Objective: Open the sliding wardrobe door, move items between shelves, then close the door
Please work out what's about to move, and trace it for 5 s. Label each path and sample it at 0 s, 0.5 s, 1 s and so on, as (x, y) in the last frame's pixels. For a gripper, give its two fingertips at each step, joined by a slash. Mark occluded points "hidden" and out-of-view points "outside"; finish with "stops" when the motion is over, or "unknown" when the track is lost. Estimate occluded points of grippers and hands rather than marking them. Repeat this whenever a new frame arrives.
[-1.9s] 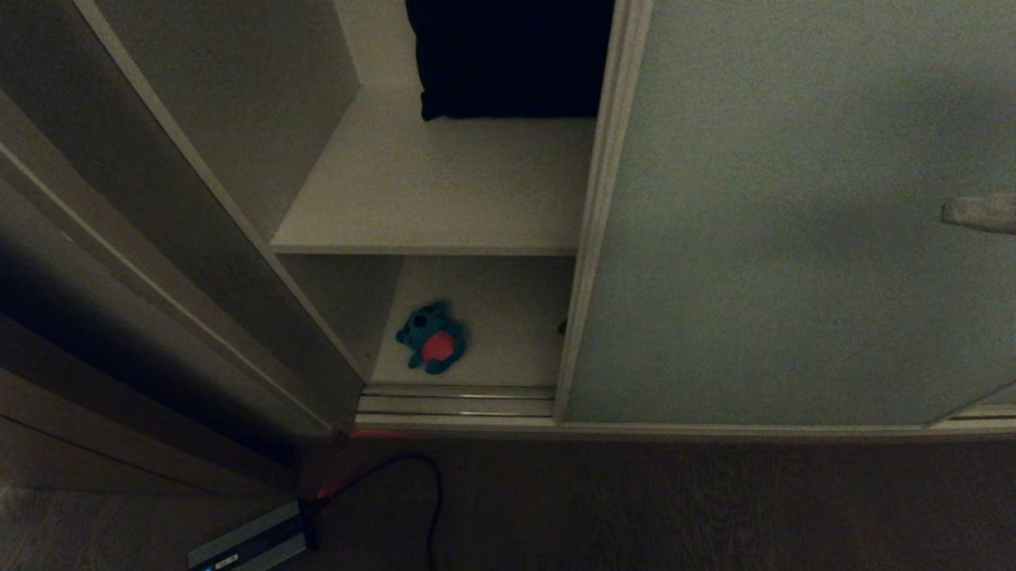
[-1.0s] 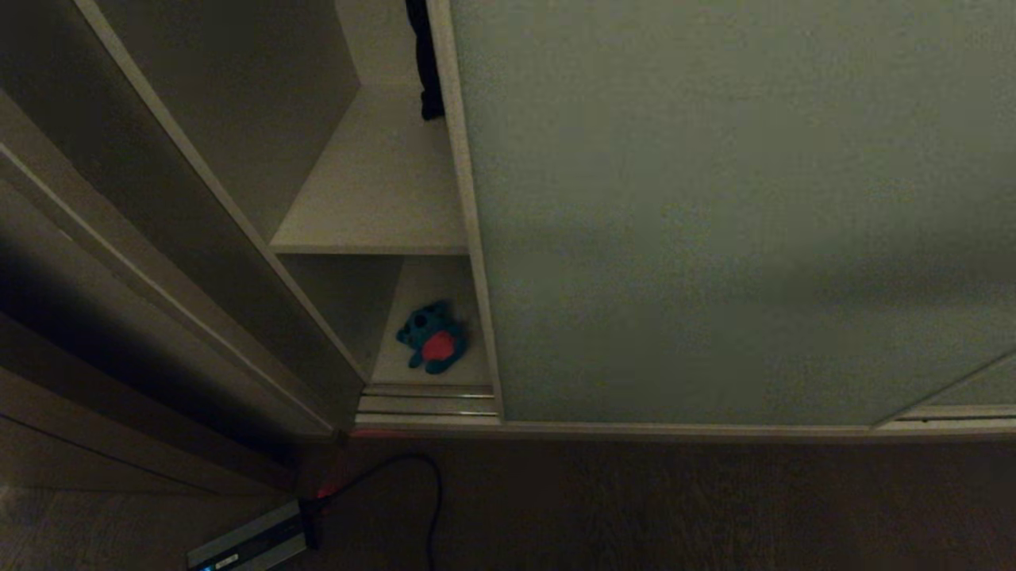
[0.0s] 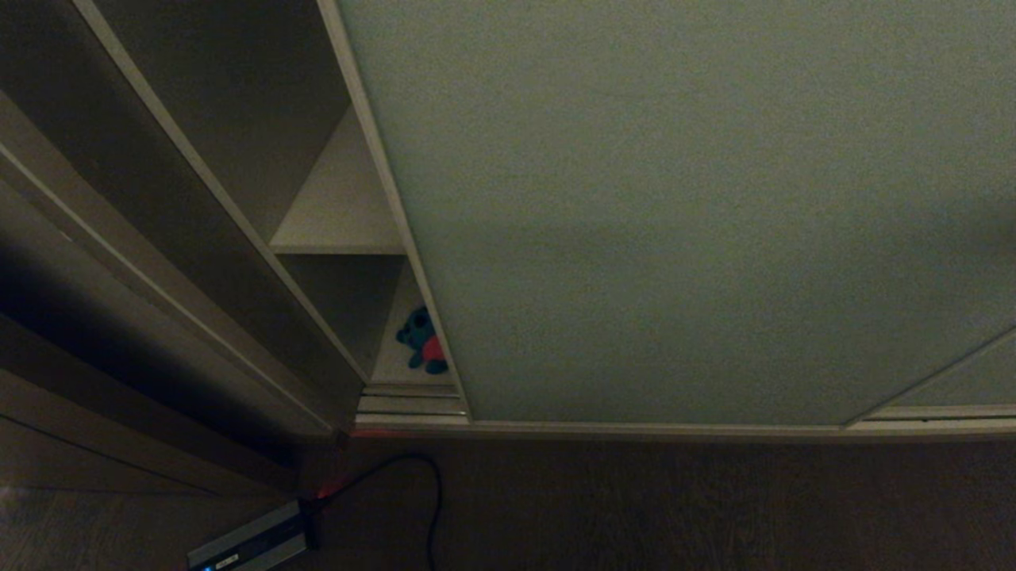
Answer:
pale green sliding wardrobe door: (694, 198) (691, 198) (690, 198) (684, 198) (657, 195) (630, 192) (605, 189) (577, 186) (538, 182) stops

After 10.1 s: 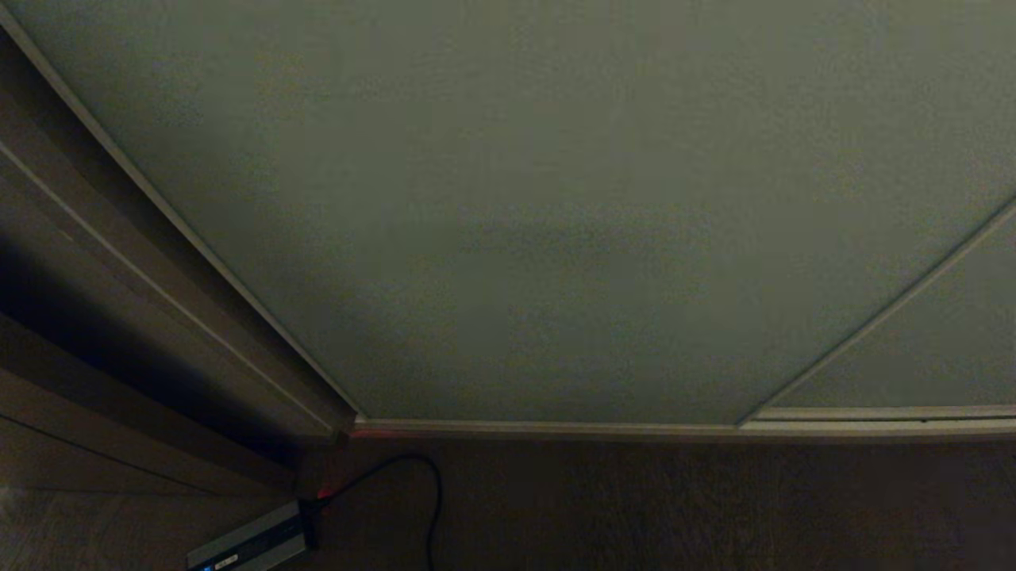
pale green sliding wardrobe door: (541, 182) (541, 182) (541, 182) (541, 182) (541, 182) (541, 182) (541, 182) (567, 185) (601, 189) (636, 192) (679, 198)

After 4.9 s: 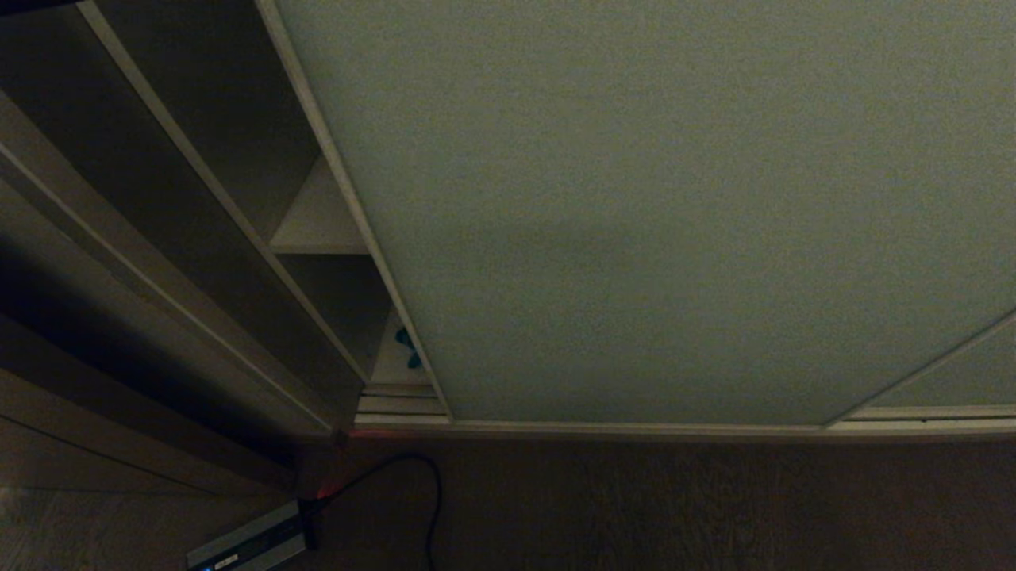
pale green sliding wardrobe door: (668, 197) (707, 200) (733, 203) (743, 204) (752, 205) (759, 206) (763, 207) (782, 210) (818, 218) (848, 228) (872, 239)
robot's left gripper: outside outside outside outside outside outside outside outside outside outside (143, 126)/(145, 126)

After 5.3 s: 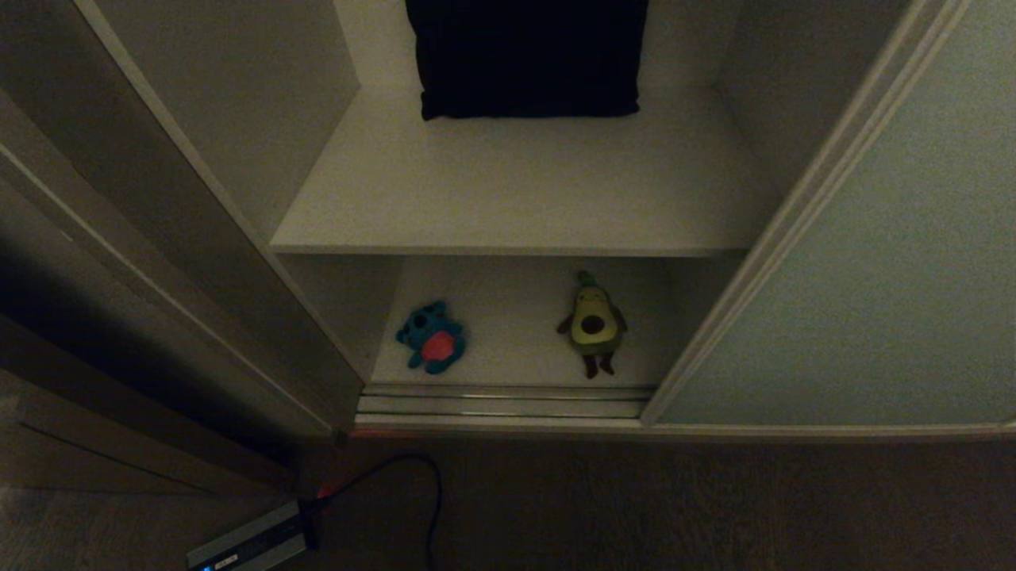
pale green sliding wardrobe door: (886, 247) (901, 262) (909, 274) (913, 285) (916, 285) (919, 300) (924, 311) (929, 317) (934, 321) (937, 314) (940, 308)
blue koala plush with pink belly: (432, 338) (432, 338) (432, 338) (432, 338) (430, 332) (425, 311) (417, 285) (407, 257) (397, 230) (383, 203) (371, 181)
robot's left gripper: (12, 390)/(14, 390) outside outside outside stops

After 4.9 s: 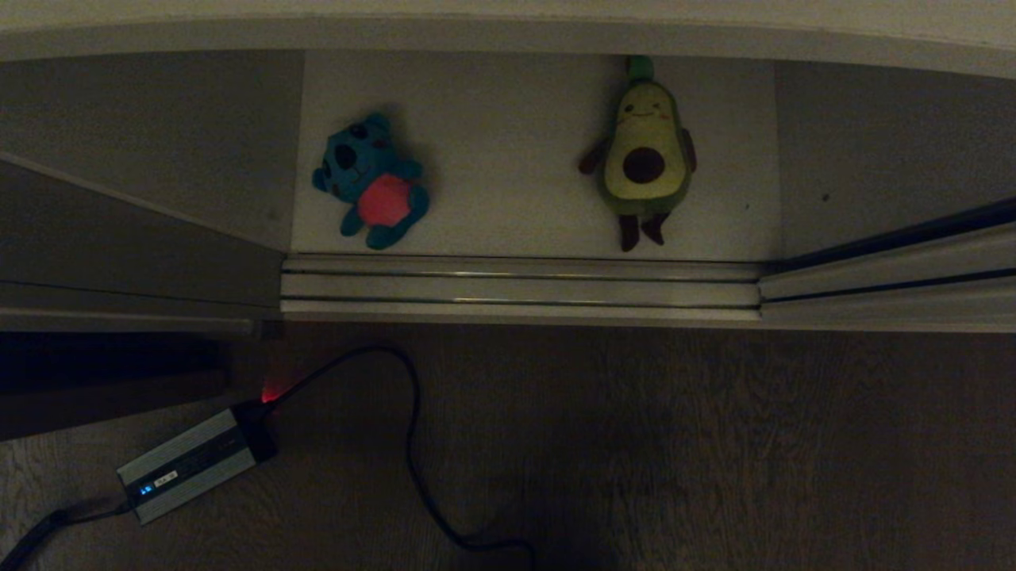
blue koala plush with pink belly: (371, 181) (371, 181) (371, 181) (371, 181) (371, 181) (371, 181) (371, 181) (371, 180) (371, 168) (369, 165) (380, 217)
robot's left gripper: outside outside (162, 555)/(164, 556) (256, 489)/(257, 489) (301, 344)/(328, 344) (313, 287)/(365, 277) (335, 249)/(391, 230) (365, 231)/(422, 212) (385, 211)/(421, 199) (396, 209)/(400, 207) (403, 263)/(408, 262)

